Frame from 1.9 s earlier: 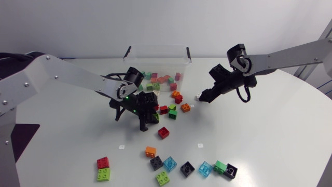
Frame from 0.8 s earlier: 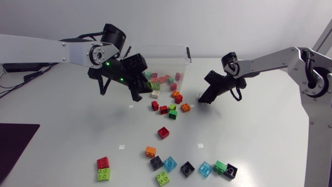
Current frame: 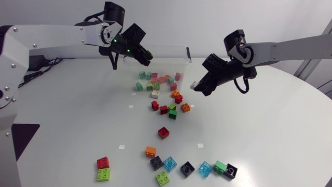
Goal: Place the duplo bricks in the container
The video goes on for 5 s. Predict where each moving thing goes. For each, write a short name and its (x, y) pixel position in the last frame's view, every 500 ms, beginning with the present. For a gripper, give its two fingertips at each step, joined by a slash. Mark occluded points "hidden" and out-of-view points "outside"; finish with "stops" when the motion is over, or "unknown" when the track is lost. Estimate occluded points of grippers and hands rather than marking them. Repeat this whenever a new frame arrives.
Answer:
lime green brick: (148, 55) hidden (146, 81) stops
white brick: (195, 85) (182, 68) (168, 50) (167, 71) (162, 82) (160, 81) stops
red brick: (103, 163) (103, 163) (103, 163) (103, 163) (103, 163) (103, 163) (103, 163) (103, 163) (103, 163) (104, 160) (106, 140)
robot's left gripper: (148, 55)/(152, 59) (141, 49)/(149, 55) (121, 37)/(136, 47) (110, 56)/(122, 71) (105, 71)/(115, 87) (97, 114)/(97, 137) (100, 148)/(92, 173) (105, 150)/(99, 176) (106, 153)/(102, 176) (107, 160)/(106, 168) (108, 139)/(108, 147)
robot's right gripper: (194, 91)/(197, 87) (181, 76)/(185, 72) (168, 57)/(173, 54) (163, 56)/(168, 54) (157, 57)/(172, 50) (169, 63)/(187, 55) (184, 83)/(202, 73) (198, 115)/(214, 100) (215, 147)/(228, 126) (229, 172)/(238, 148) (229, 182)/(237, 160)

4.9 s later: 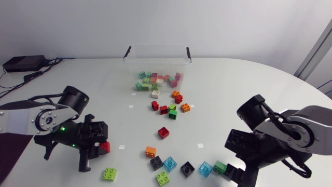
red brick: (104, 148) (115, 109) (133, 68) (138, 55) (145, 68) (149, 81) stops
black brick: (230, 171) (230, 171) (233, 159) (218, 129) (204, 100) (190, 74) (179, 59) (173, 60) (169, 75) (167, 85) (167, 85)
robot's left gripper: (107, 148)/(107, 157) (116, 109)/(118, 116) (133, 68)/(137, 74) (140, 57)/(145, 61) (138, 49)/(147, 54) (125, 45)/(140, 55) (120, 72)/(128, 91) (117, 107)/(116, 130) (115, 138)/(107, 164) (115, 160)/outside (115, 168)/outside
robot's right gripper: (230, 182)/(238, 159) (227, 183)/(232, 166) (232, 168)/(234, 161) (216, 132)/(219, 126) (201, 108)/(205, 103) (187, 78)/(192, 74) (176, 63)/(181, 60) (169, 57)/(174, 55) (163, 57)/(174, 52) (172, 57)/(189, 49) (192, 88)/(211, 77)

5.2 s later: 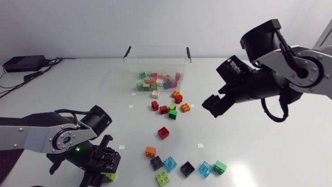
lime green brick: (109, 174) (113, 164) (126, 125) (135, 89) (145, 65) (147, 53) (147, 60) (147, 71) (147, 79) stops
green brick: (220, 167) (220, 167) (220, 167) (220, 167) (218, 147) (207, 120) hidden hidden hidden (173, 83) (174, 86)
robot's left gripper: (114, 172)/(109, 183) (116, 165)/(113, 174) (129, 126)/(128, 134) (137, 90)/(139, 98) (145, 65)/(149, 70) (144, 52)/(149, 55) (138, 44)/(152, 53) (134, 60)/(146, 78) (142, 100)/(145, 123) (147, 127)/(145, 152) (151, 144)/(146, 169)
robot's right gripper: (201, 109)/(219, 95) (215, 156)/(225, 135) (219, 177)/(226, 156) (216, 177)/(220, 165) (219, 158)/(221, 153) (205, 129)/(207, 124) (188, 90)/(192, 87) (176, 65)/(180, 63) (172, 58)/(176, 56) (169, 54)/(174, 52) (170, 55)/(187, 49)

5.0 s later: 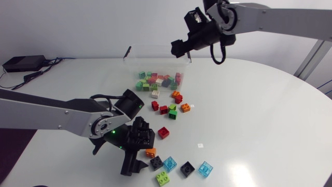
orange brick: (150, 152) (150, 152) (146, 150) (139, 132) (137, 97) (139, 60) (144, 47) (148, 77) (148, 84) stops
translucent blue brick: (205, 169) (205, 169) (205, 169) (205, 169) (205, 168) (204, 161) (201, 136) (193, 101) (186, 81) hidden hidden
robot's left gripper: (151, 144)/(146, 169) (151, 151)/(148, 165) (147, 155)/(145, 162) (139, 133)/(138, 139) (137, 97)/(138, 103) (138, 62)/(141, 66) (144, 51)/(147, 53) (139, 51)/(152, 60) (135, 70)/(146, 88) (141, 119)/(144, 142) (145, 143)/(144, 169)
robot's right gripper: (170, 55)/(187, 49) (191, 93)/(208, 82) (201, 152)/(215, 133) (202, 172)/(214, 152) (203, 178)/(212, 160) (206, 175)/(210, 168) (200, 144)/(204, 137) (190, 103)/(195, 98) (177, 78)/(183, 75) (171, 60)/(177, 57) (168, 56)/(175, 53)

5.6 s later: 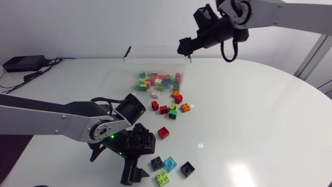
dark gray brick: (157, 164) (157, 164) (157, 164) (155, 168) (149, 172) (139, 158) (126, 140) (125, 98) (132, 81) (145, 79) (158, 77)
black brick: (187, 169) (187, 169) (187, 169) (187, 169) (187, 169) (187, 169) (186, 167) (186, 137) (185, 114) (185, 95) (185, 76)
robot's left gripper: (151, 153)/(147, 180) (152, 152)/(153, 178) (154, 156)/(157, 174) (153, 168)/(154, 177) (147, 171)/(147, 180) (136, 158)/(138, 166) (124, 140)/(126, 147) (122, 100)/(127, 106) (127, 60)/(133, 63) (142, 47)/(147, 50) (137, 50)/(152, 57)
robot's right gripper: (177, 54)/(194, 48) (197, 67)/(215, 60) (209, 94)/(226, 82) (206, 142)/(217, 122) (192, 173)/(203, 151) (187, 181)/(197, 160) (186, 174)/(191, 164) (187, 148)/(192, 142) (183, 119)/(188, 114) (184, 104)/(189, 99) (182, 81)/(188, 78)

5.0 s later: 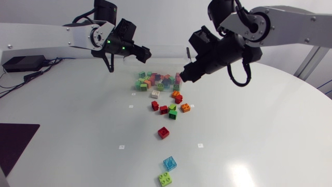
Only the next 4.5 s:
black brick: (185, 76) (179, 60) (173, 48) (168, 62) (166, 87) stops
robot's left gripper: (137, 50)/(152, 57) (134, 74)/(147, 89) (137, 103)/(145, 124) (142, 120)/(146, 145) (150, 149)/(148, 176) (154, 167)/outside (162, 165)/(158, 186) (164, 178)/(162, 186) (157, 174)/(156, 179) (147, 166)/(144, 185)
robot's right gripper: (182, 81)/(188, 78) (176, 62)/(181, 60) (172, 55)/(177, 53) (165, 55)/(179, 51) (190, 54)/(208, 47) (211, 99)/(228, 88) (220, 109)/(236, 98) (225, 110)/(240, 98) (206, 146)/(215, 126) (191, 180)/(193, 154)

